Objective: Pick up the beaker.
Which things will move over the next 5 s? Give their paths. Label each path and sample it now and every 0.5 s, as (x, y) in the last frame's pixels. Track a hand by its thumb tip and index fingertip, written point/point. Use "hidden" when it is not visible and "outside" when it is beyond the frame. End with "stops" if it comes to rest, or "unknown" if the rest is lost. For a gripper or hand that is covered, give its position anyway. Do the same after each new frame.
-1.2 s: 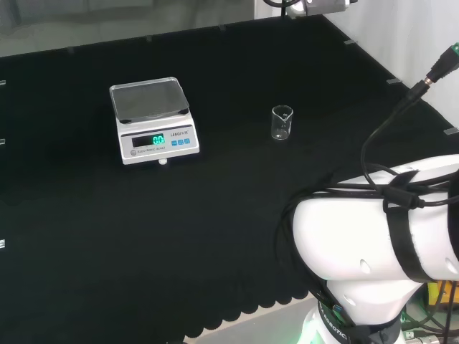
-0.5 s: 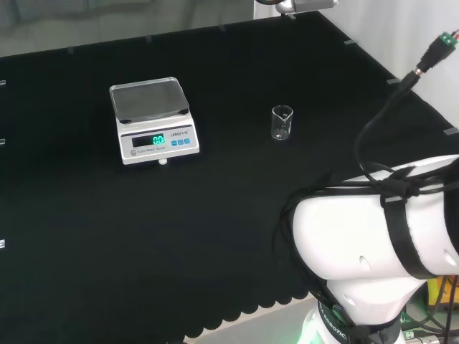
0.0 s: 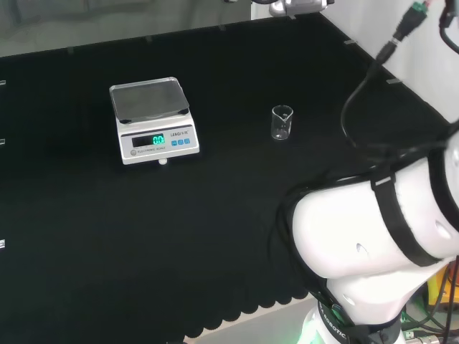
white robot hand: (231, 1)/(281, 4) (242, 19)/(291, 21) (253, 37)/(301, 37) (260, 56)/(306, 56) (260, 79)/(302, 76) (259, 97)/(299, 92) (257, 113)/(296, 106) (258, 127)/(294, 118) (266, 128)/(291, 119) (266, 128)/(289, 120) (263, 128)/(286, 121)

